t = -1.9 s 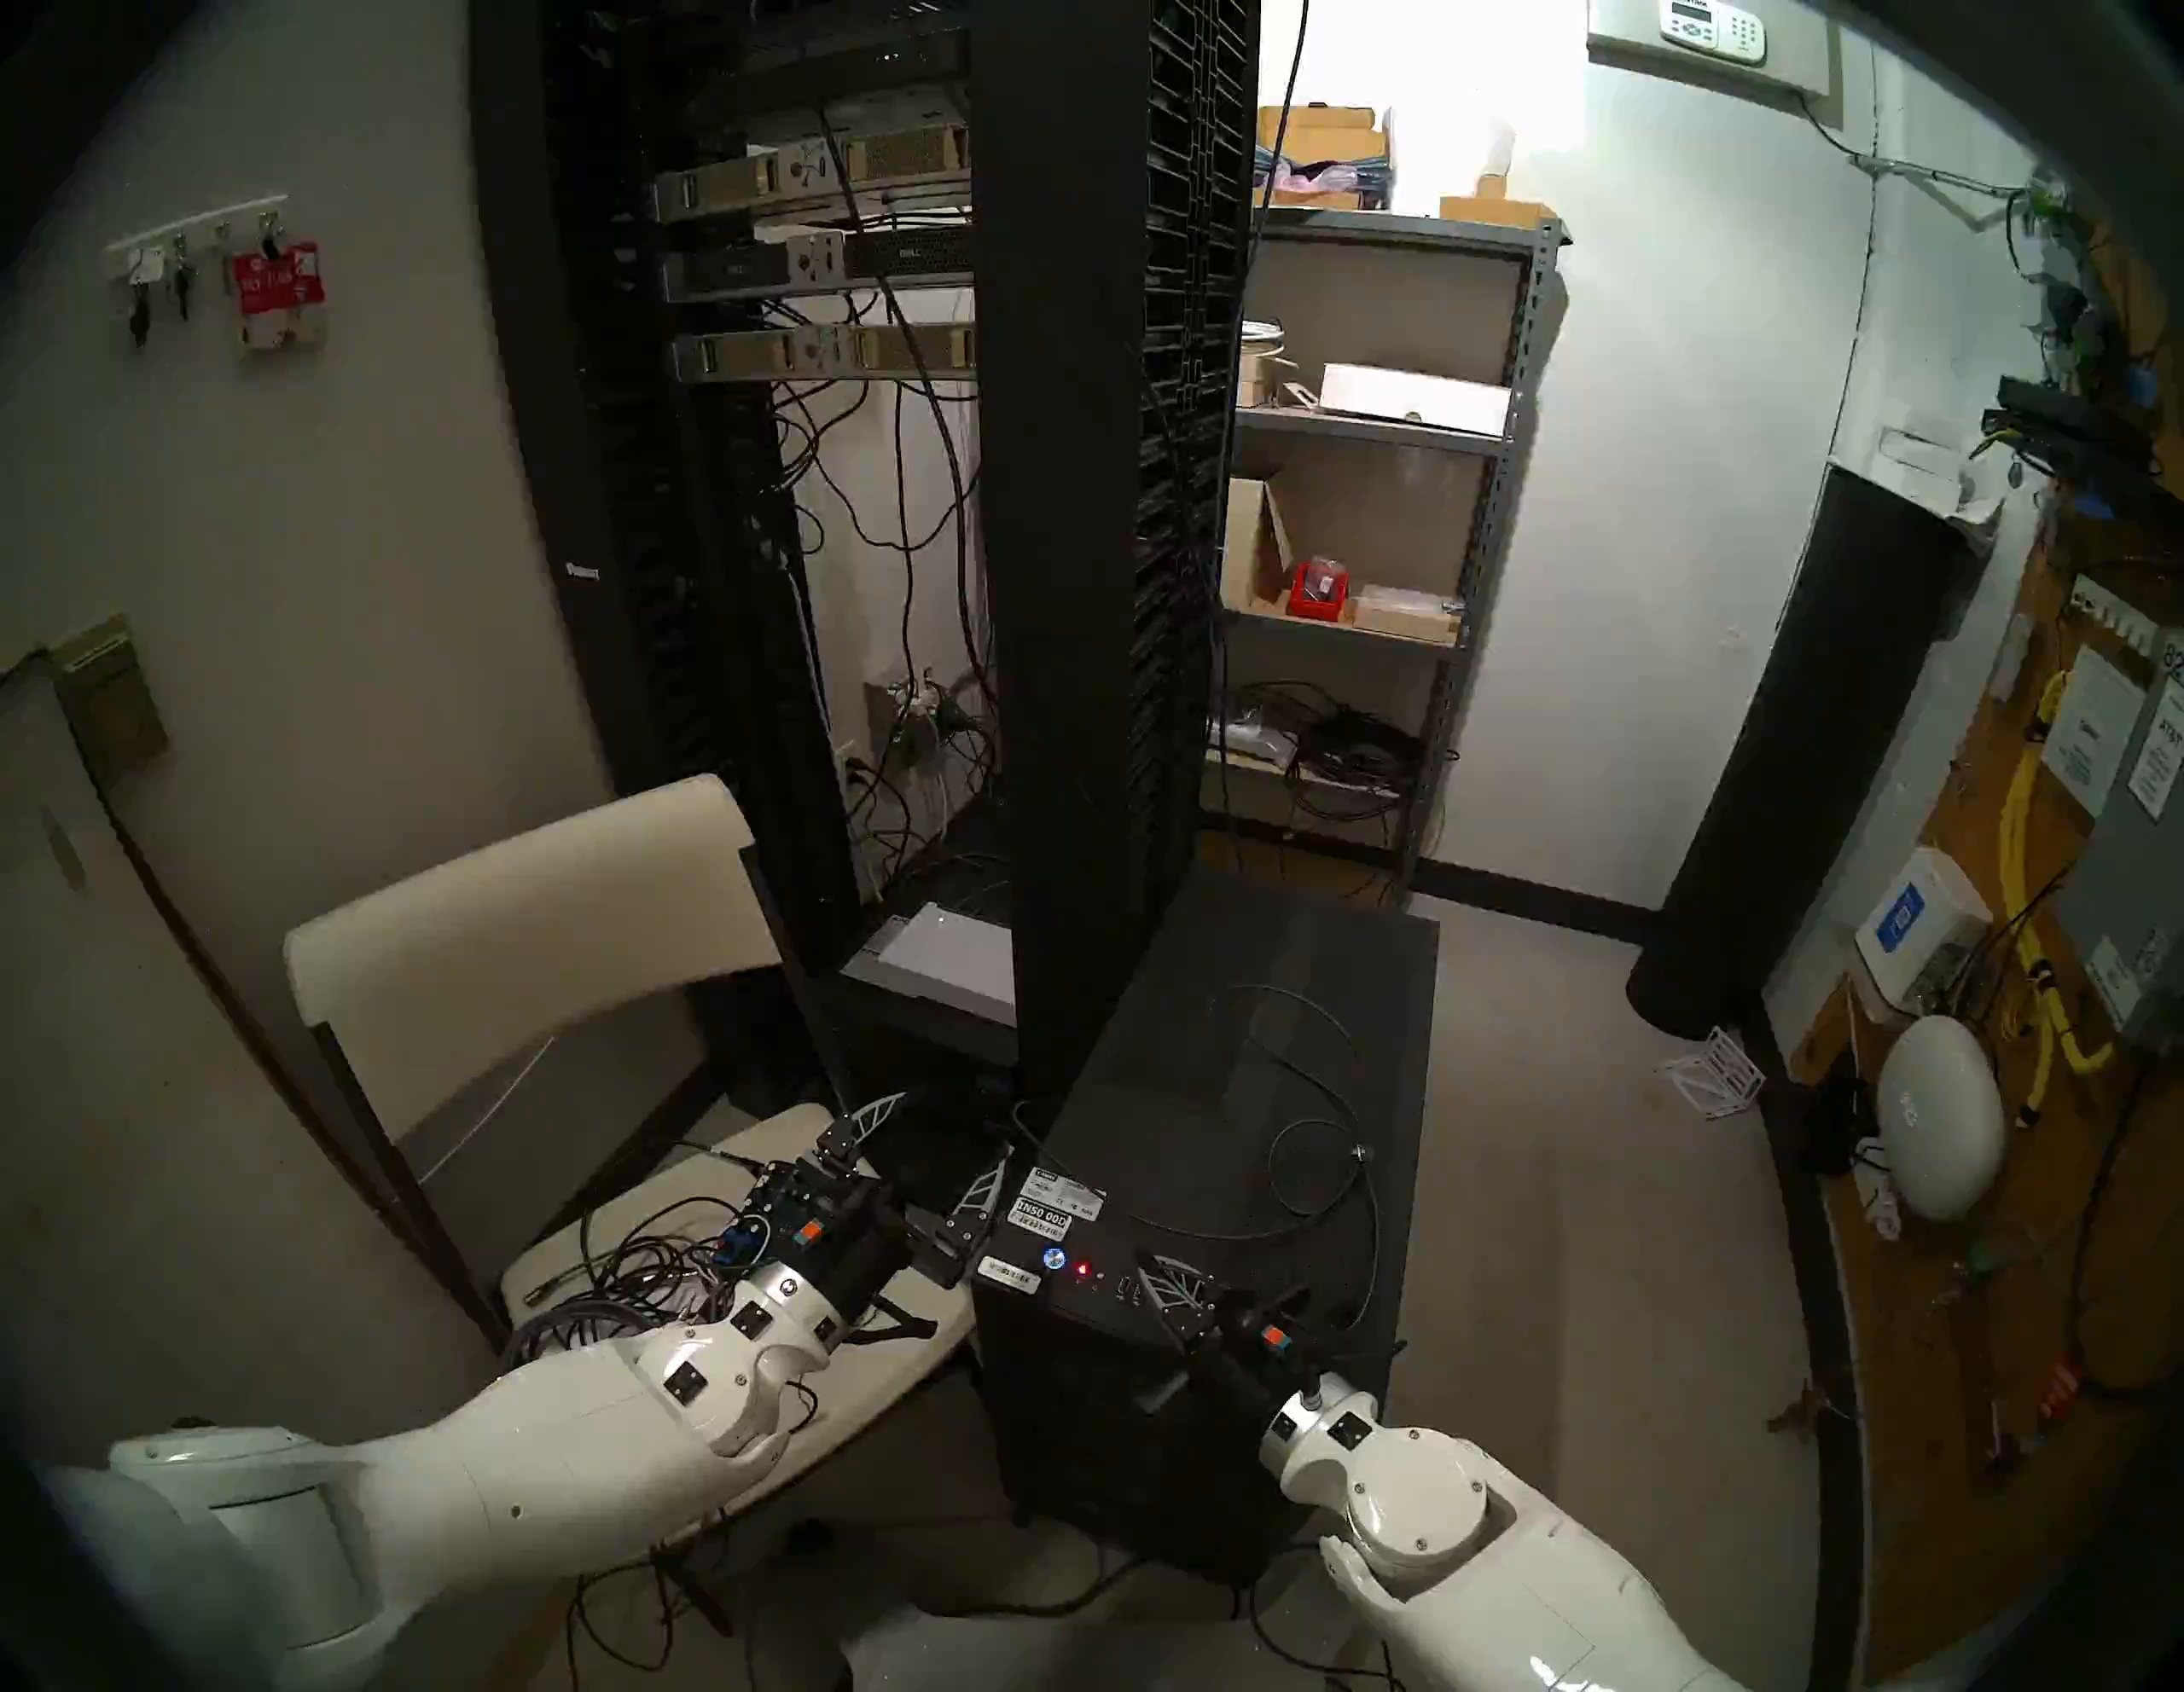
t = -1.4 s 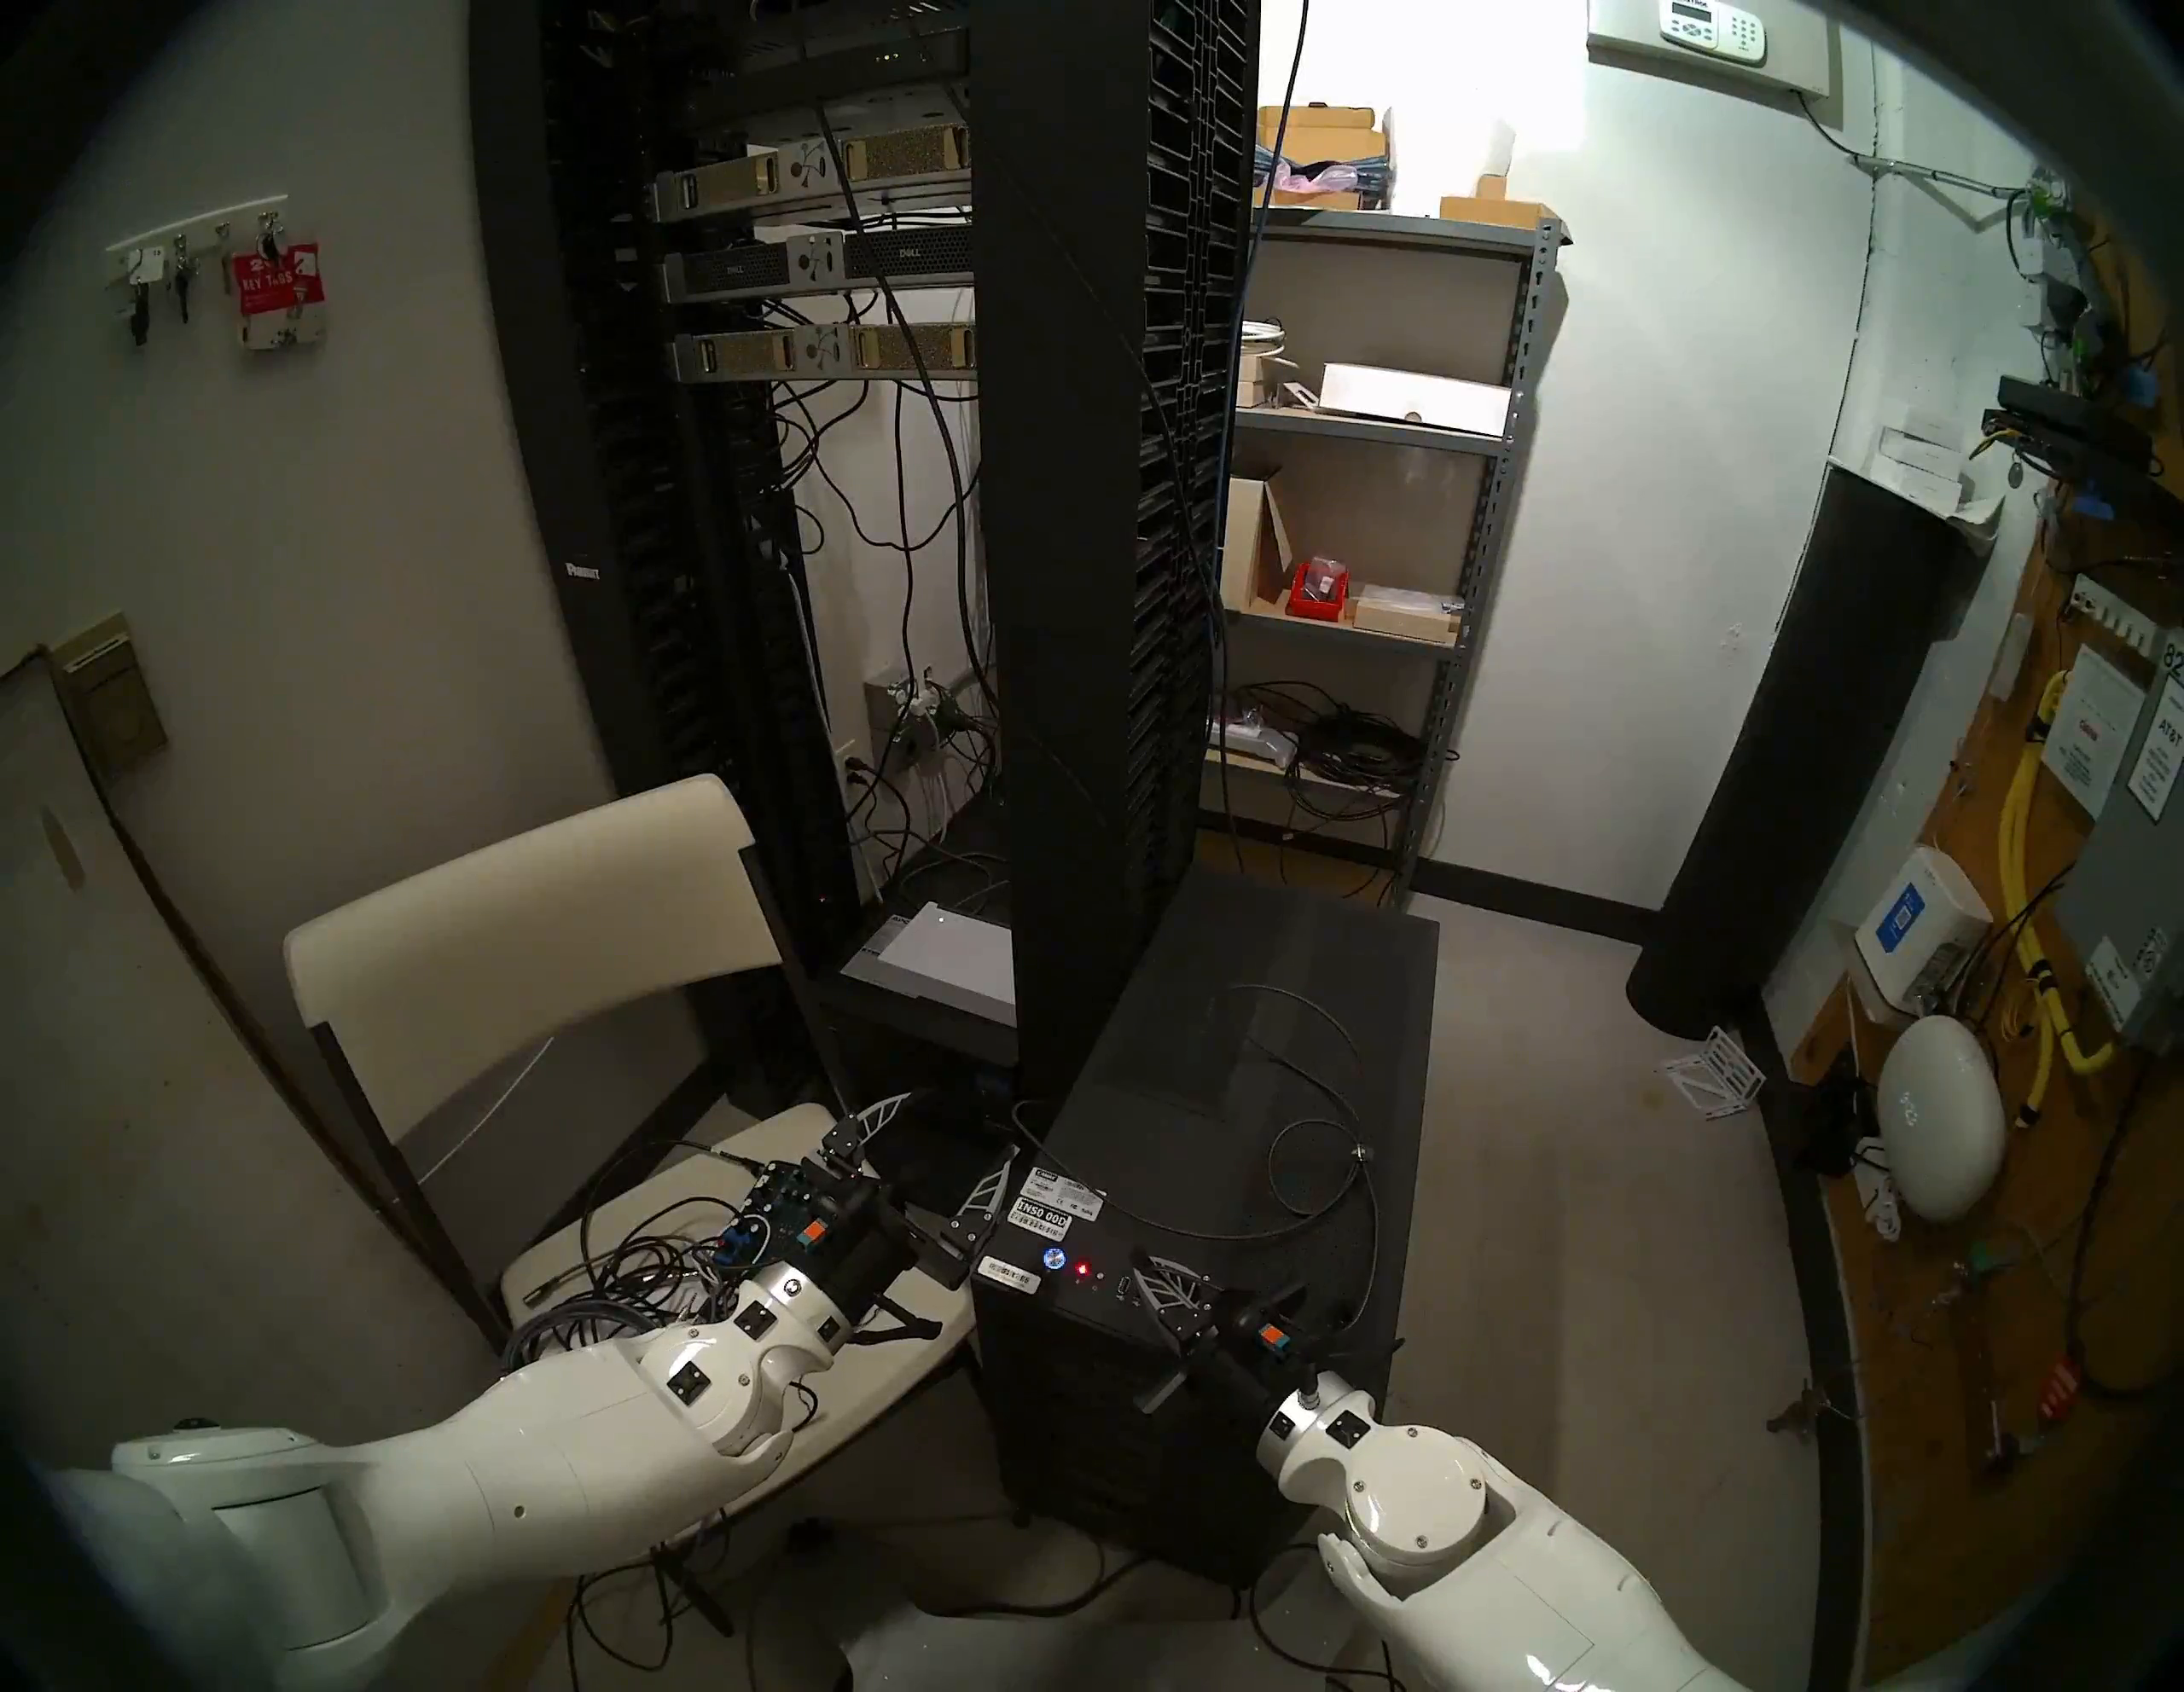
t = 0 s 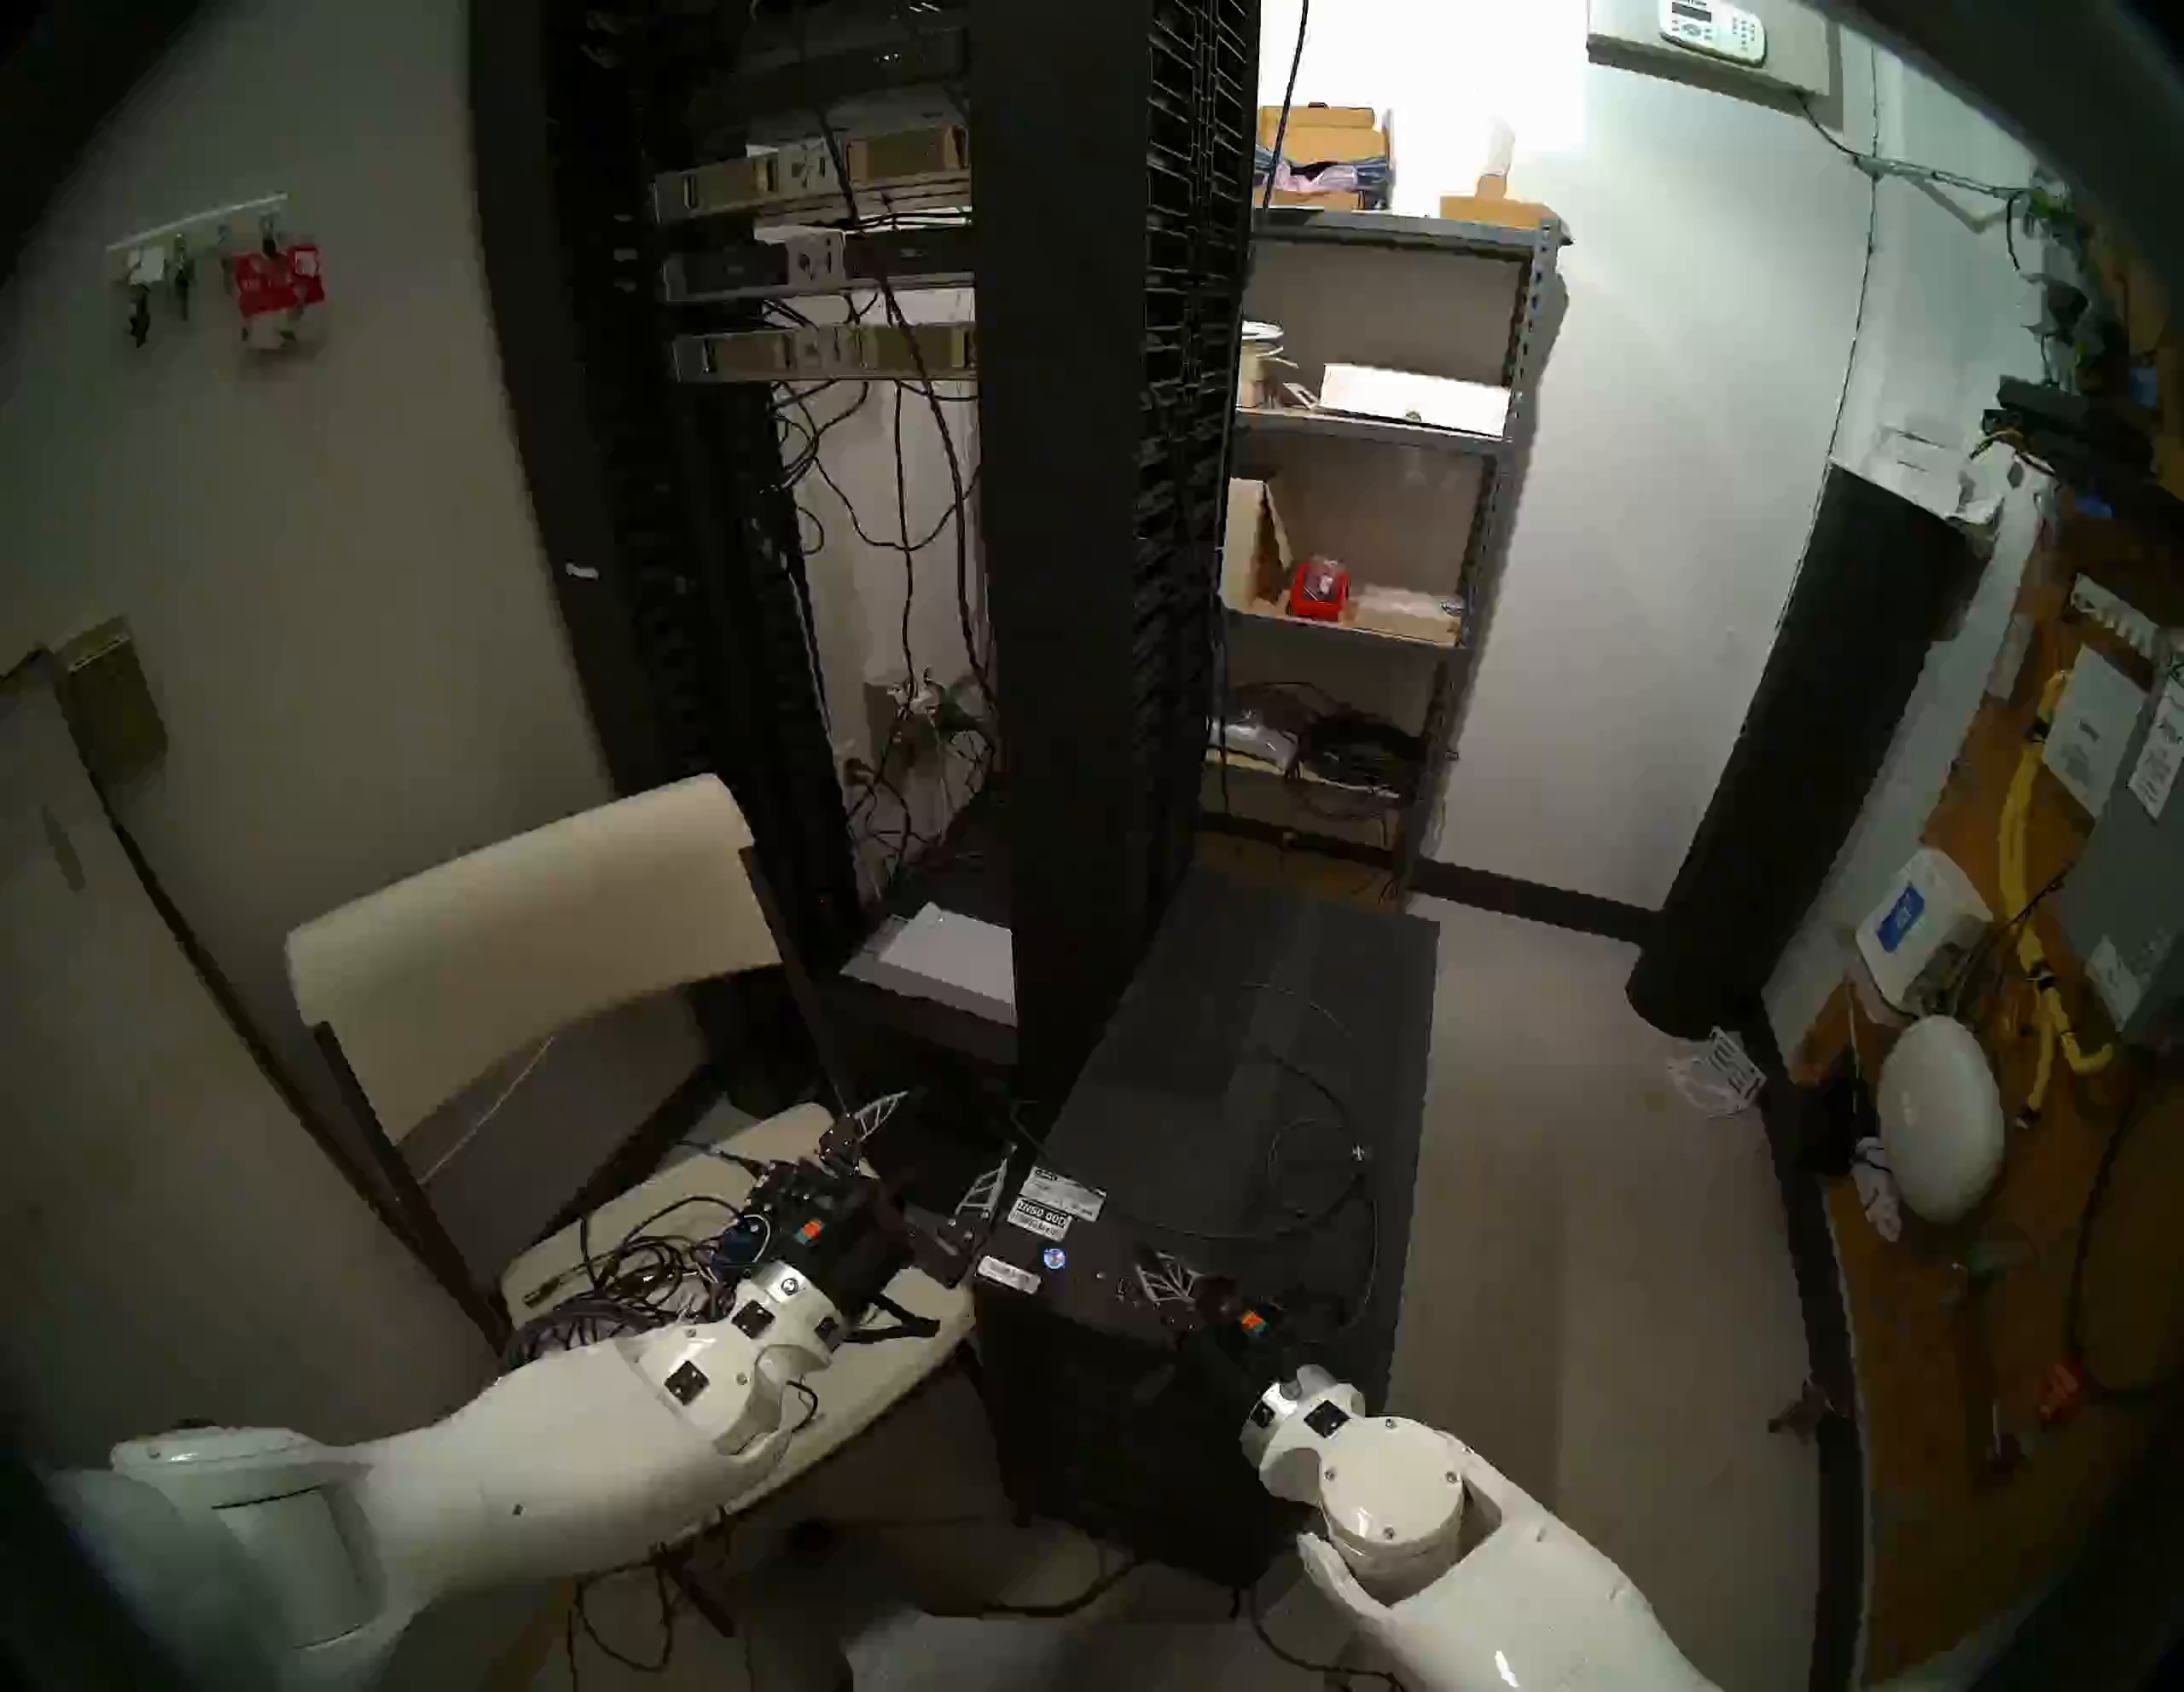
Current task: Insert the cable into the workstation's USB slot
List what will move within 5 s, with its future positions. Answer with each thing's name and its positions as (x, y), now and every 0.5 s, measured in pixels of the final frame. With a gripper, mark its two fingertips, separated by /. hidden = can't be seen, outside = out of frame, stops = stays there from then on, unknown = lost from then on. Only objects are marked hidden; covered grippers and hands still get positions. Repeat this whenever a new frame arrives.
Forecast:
robot's left gripper: (925, 1088)/(1003, 1139) (915, 1080)/(993, 1132) (915, 1081)/(994, 1134) (916, 1096)/(995, 1150) (946, 1137)/(1023, 1203) (1012, 1209)/(1081, 1295) (1077, 1204)/(1140, 1296) (1104, 1218)/(1162, 1312) (1121, 1225)/(1169, 1300) (1135, 1243)/(1155, 1270) (1124, 1254)/(1127, 1259)
robot's right gripper: (1140, 1256)/(1138, 1257) (1130, 1258)/(1128, 1260) (1139, 1265)/(1136, 1267) (1164, 1275)/(1161, 1277) (1169, 1267)/(1166, 1268) (1179, 1242)/(1177, 1243) (1183, 1247)/(1180, 1249) (1184, 1235)/(1181, 1237) (1163, 1244)/(1160, 1246) (1153, 1245)/(1150, 1246) (1144, 1254)/(1141, 1256)

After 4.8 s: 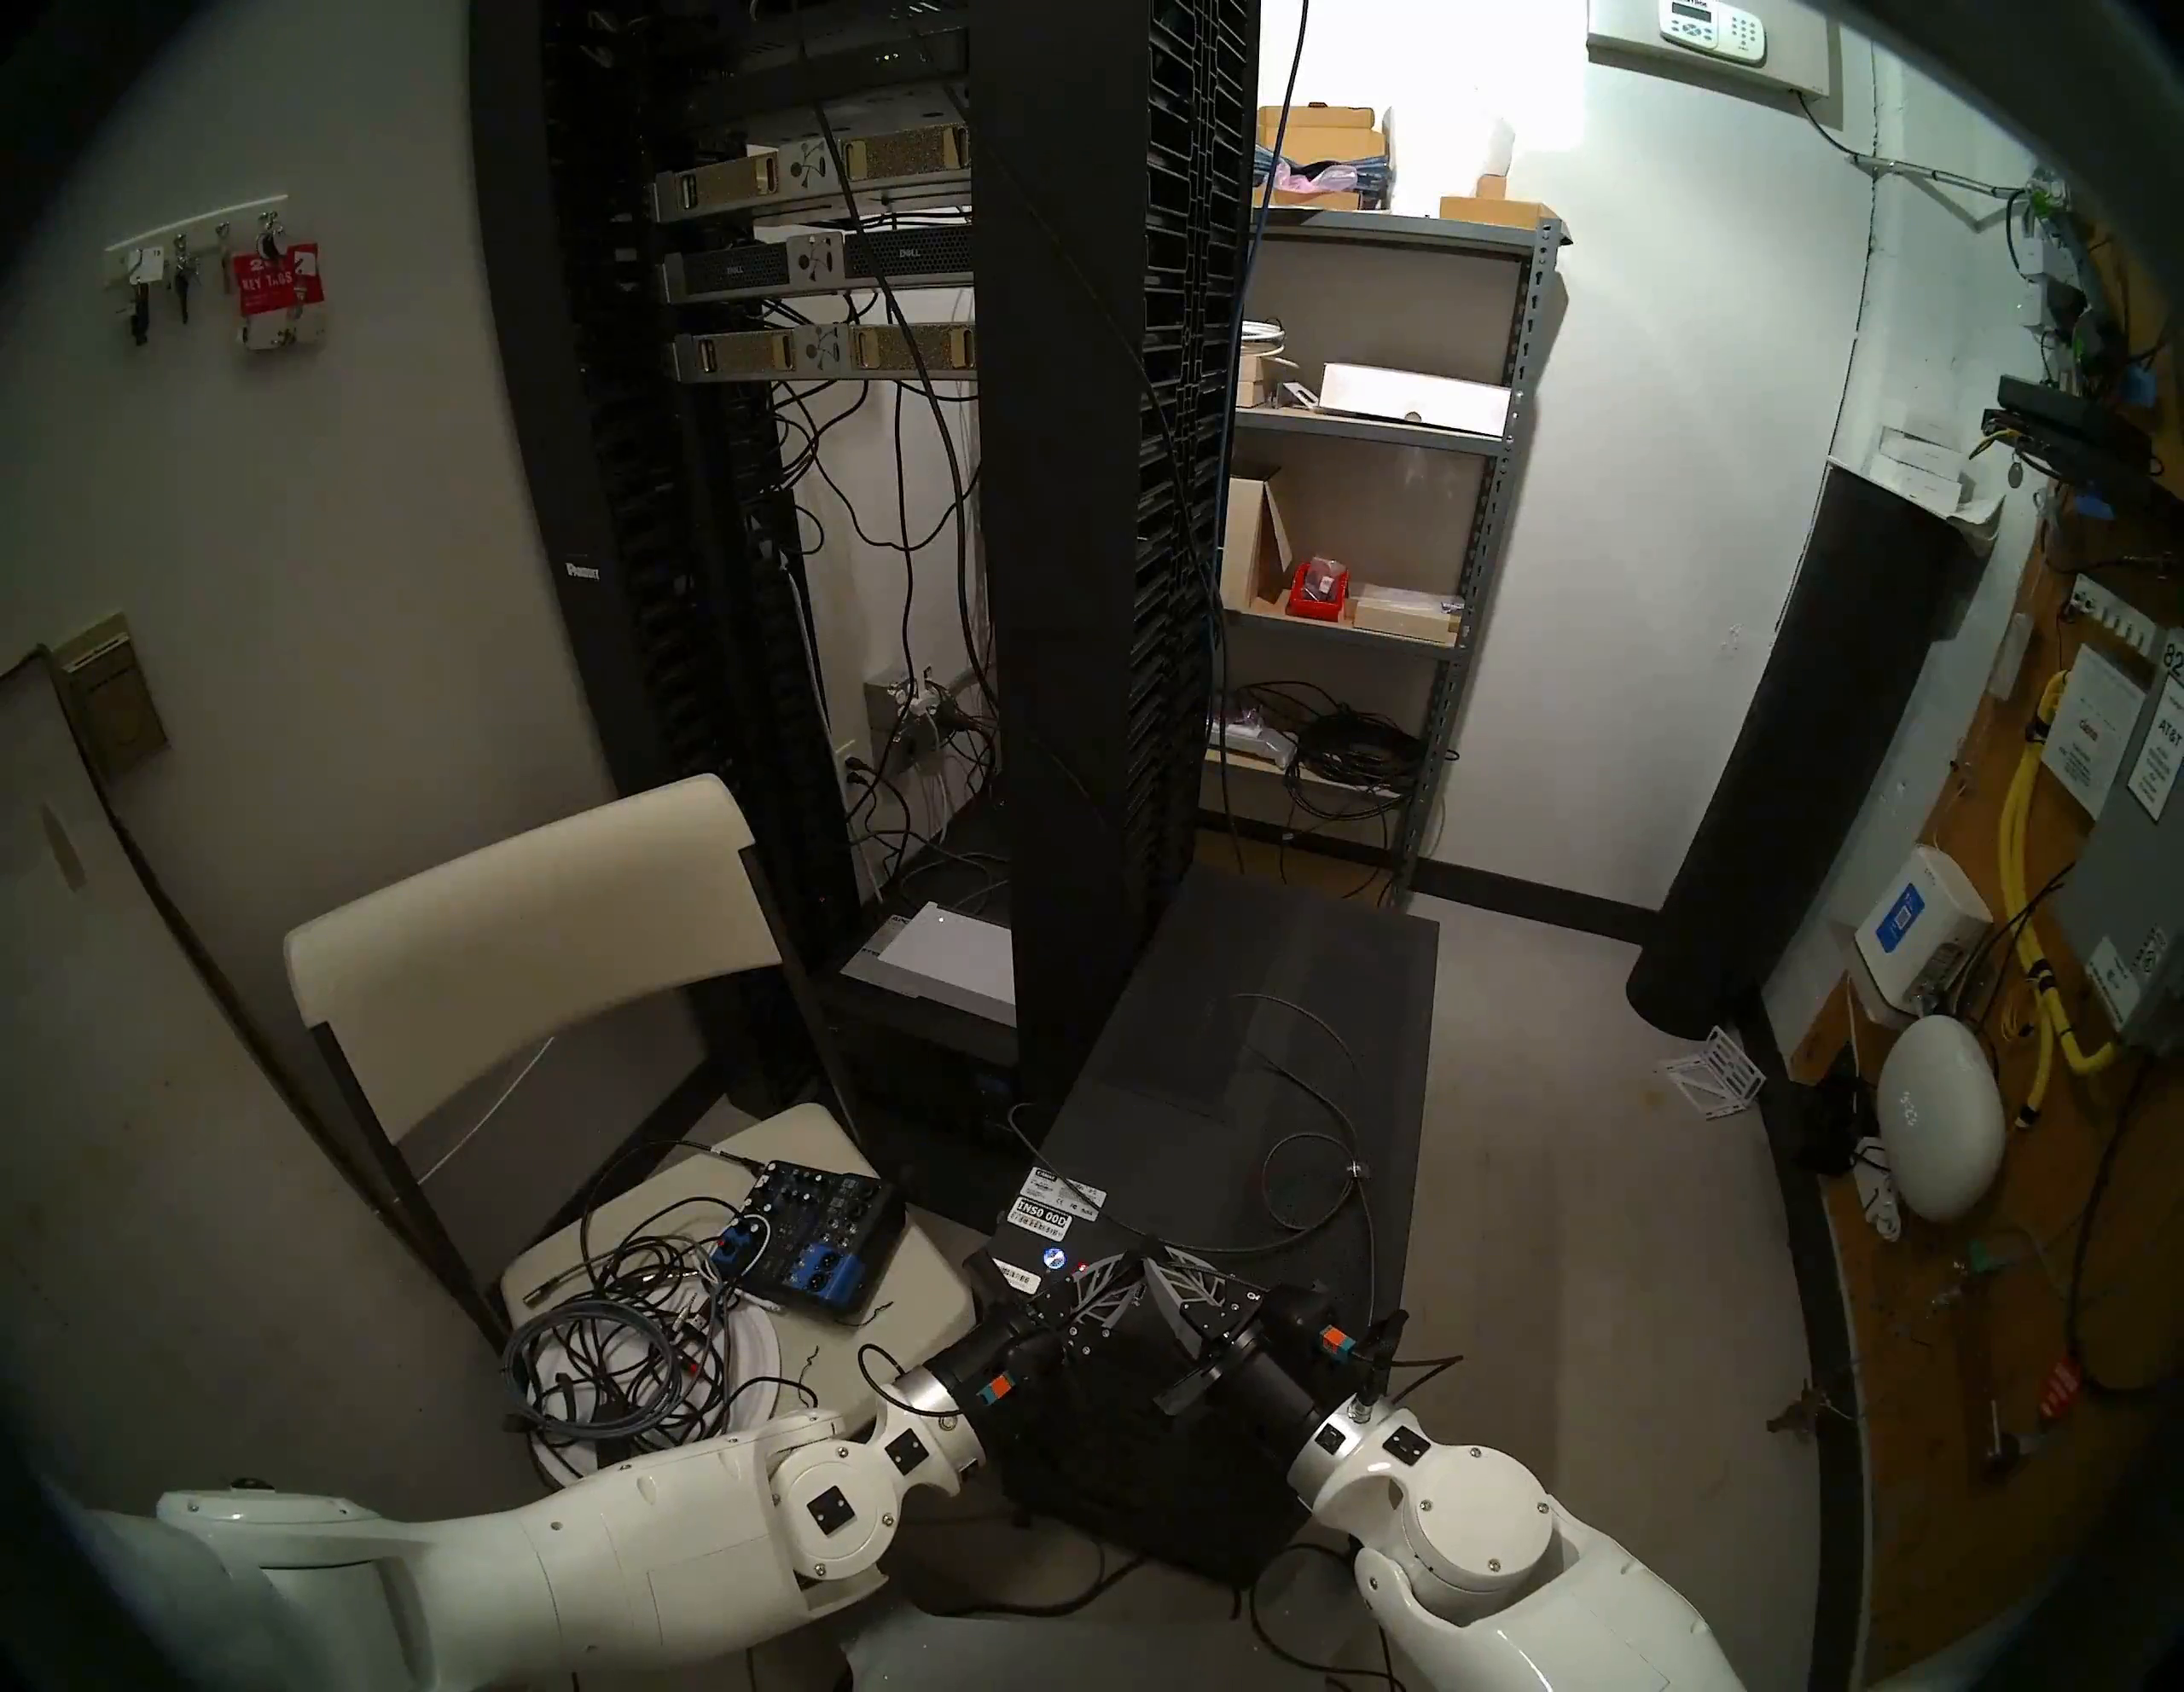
robot's left gripper: (1134, 1252)/(1138, 1257) (1120, 1251)/(1124, 1256) (1125, 1253)/(1127, 1256) (1126, 1257)/(1128, 1259) (1120, 1282)/(1122, 1285) (1132, 1258)/(1162, 1303) (1131, 1274)/(1156, 1313) (1137, 1255)/(1170, 1302) (1153, 1258)/(1170, 1283) (1154, 1261)/(1159, 1267) (1150, 1261)/(1154, 1266)

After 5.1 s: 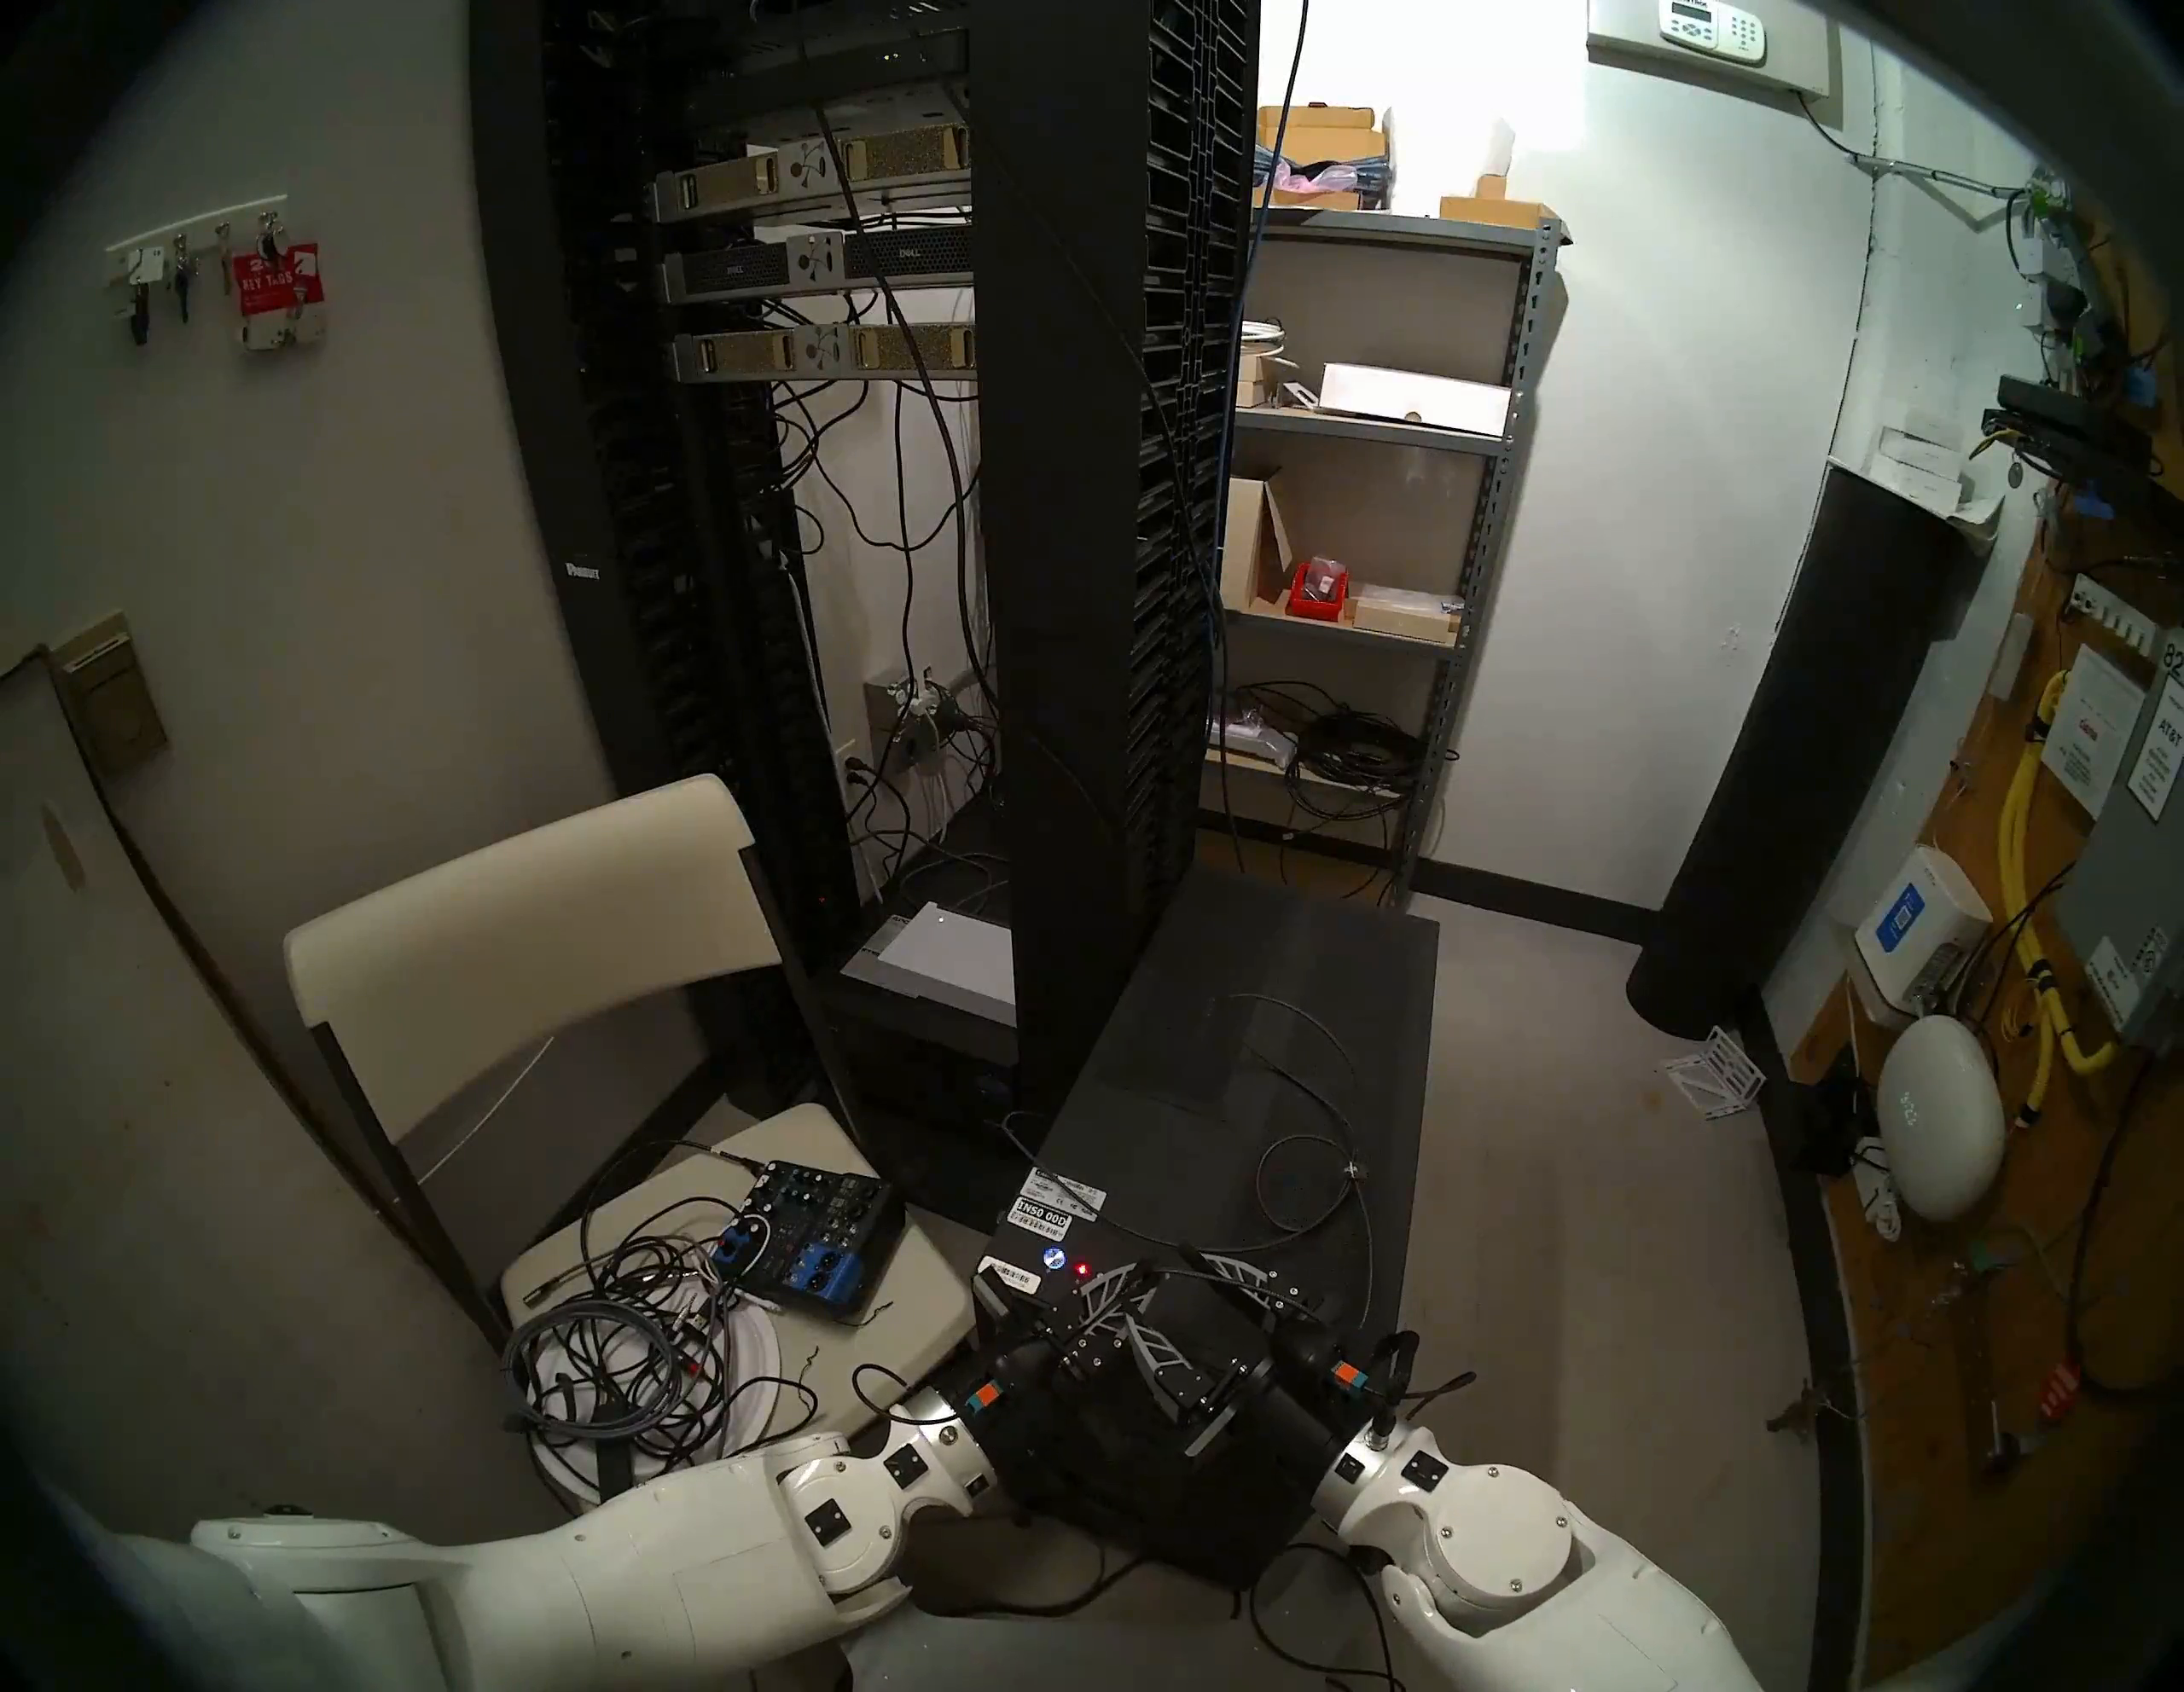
robot's left gripper: (1151, 1261)/(1156, 1266) (1158, 1271)/(1162, 1276) (1158, 1276)/(1162, 1281) (1174, 1287)/(1180, 1295) (1066, 1234)/(1131, 1313) (1002, 1188)/(1071, 1257) stops
robot's right gripper: (1175, 1258)/(1131, 1293) (1177, 1247)/(1140, 1277) (1160, 1258)/(1139, 1276) (1173, 1259)/(1170, 1262) (1181, 1252)/(1179, 1254) (1149, 1259)/(1146, 1261) stops

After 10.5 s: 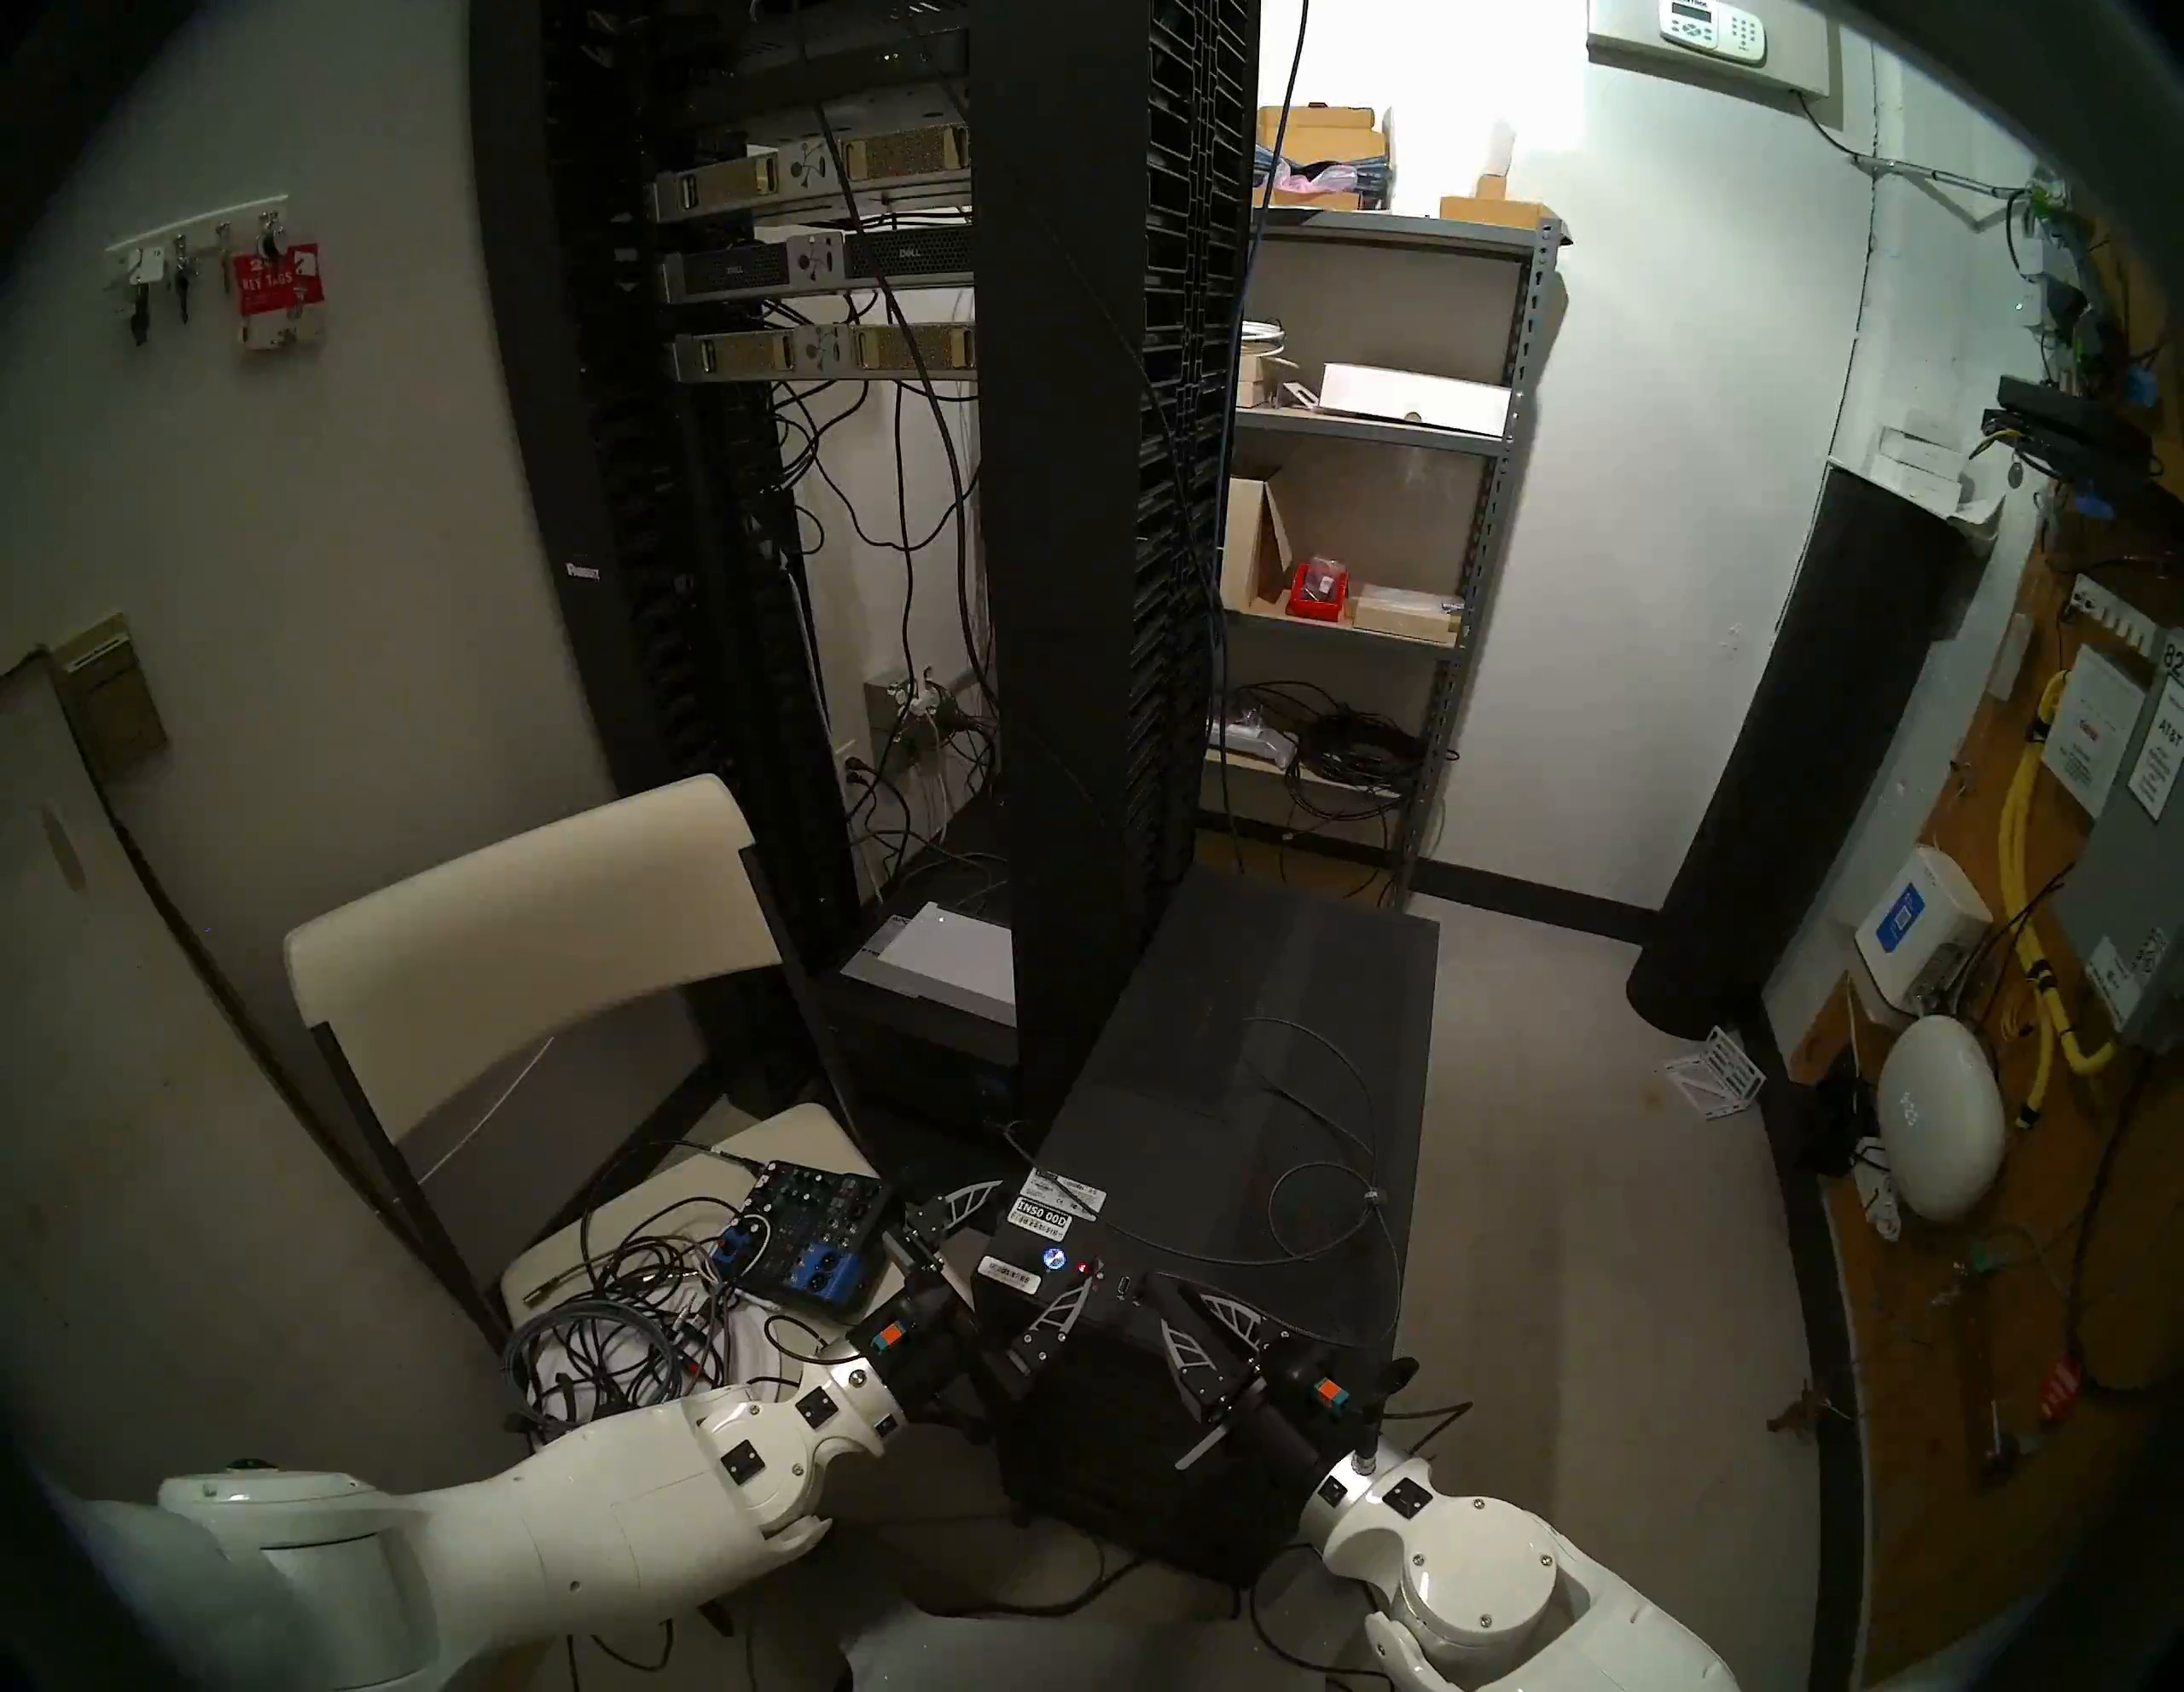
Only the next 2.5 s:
robot's right gripper: (1188, 1289)/(1154, 1310) (1208, 1325)/(1175, 1346) (1240, 1322)/(1207, 1342) (1260, 1315)/(1178, 1369) stops

